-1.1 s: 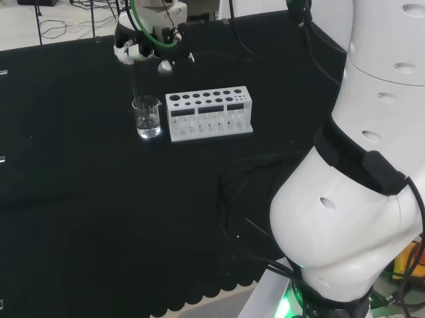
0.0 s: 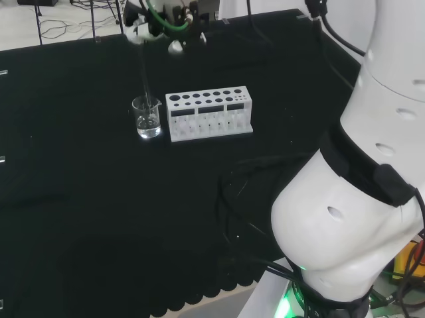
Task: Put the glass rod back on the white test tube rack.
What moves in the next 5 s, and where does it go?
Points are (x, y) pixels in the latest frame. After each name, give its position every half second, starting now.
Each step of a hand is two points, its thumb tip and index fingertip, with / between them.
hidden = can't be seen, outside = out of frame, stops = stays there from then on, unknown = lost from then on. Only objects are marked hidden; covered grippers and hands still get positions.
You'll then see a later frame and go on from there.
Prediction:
glass rod: (145, 73) (170, 51) (181, 46) (177, 54) (173, 60) (174, 62) (176, 62) (174, 65) stops
robot hand: (135, 39)/(143, 38) (162, 19)/(170, 19) (174, 16)/(182, 16) (170, 25)/(178, 24) (166, 31)/(174, 30) (167, 33)/(175, 32) stops

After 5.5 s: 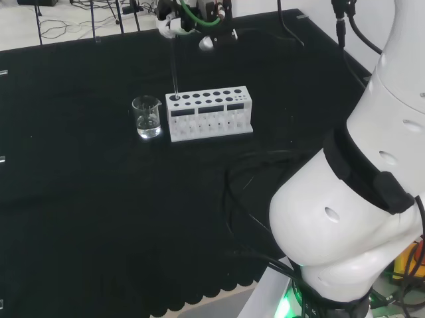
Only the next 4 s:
glass rod: (173, 63) (174, 71) (175, 78) (176, 85) (176, 91) stops
robot hand: (167, 34)/(175, 32) (168, 41)/(176, 40) (169, 49)/(177, 47) (170, 56)/(178, 55) (172, 64)/(180, 63) (171, 67)/(179, 66) (168, 64)/(179, 70) (168, 55)/(184, 72) (174, 50)/(190, 67)

